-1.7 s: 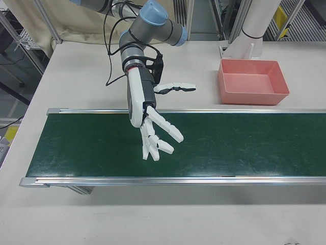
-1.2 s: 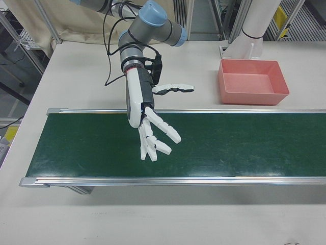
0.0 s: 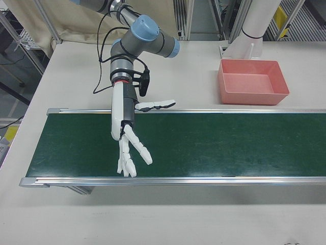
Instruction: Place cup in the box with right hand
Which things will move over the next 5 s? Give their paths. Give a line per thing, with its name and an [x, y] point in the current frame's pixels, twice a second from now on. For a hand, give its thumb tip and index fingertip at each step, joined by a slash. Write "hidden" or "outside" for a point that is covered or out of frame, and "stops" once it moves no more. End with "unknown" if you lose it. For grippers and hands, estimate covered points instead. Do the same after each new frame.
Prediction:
white five-fingered robot hand: [175, 102]/[150, 163] [178, 109]/[155, 168] [182, 114]/[160, 171] [185, 114]/[166, 171] [187, 115]/[169, 171] [187, 116]/[170, 170] [188, 117]/[171, 171] [189, 117]/[173, 171] [190, 118]/[175, 171] [192, 118]/[177, 171] [193, 119]/[179, 171]

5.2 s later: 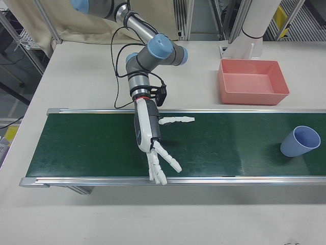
blue plastic cup: [301, 141] [281, 141] [261, 141] [241, 141] [220, 141] [199, 141] [195, 136] [195, 129] [210, 113] [234, 89] [259, 66]
white five-fingered robot hand: [194, 119]/[180, 171] [195, 120]/[181, 171] [196, 121]/[182, 171] [197, 121]/[183, 170] [199, 123]/[186, 170] [200, 124]/[188, 169] [203, 121]/[195, 162] [207, 118]/[203, 153] [221, 103]/[222, 134] [242, 80]/[249, 107] [264, 57]/[275, 79]

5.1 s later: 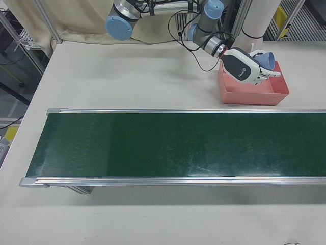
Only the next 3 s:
blue plastic cup: [263, 62] [260, 71] [258, 81] [256, 86] stops
white five-fingered robot hand: [267, 53]/[280, 75] [266, 48]/[279, 76] [264, 44]/[279, 78] [269, 34]/[288, 74] [279, 22]/[304, 68] [242, 50]/[247, 102] [205, 78]/[189, 136]

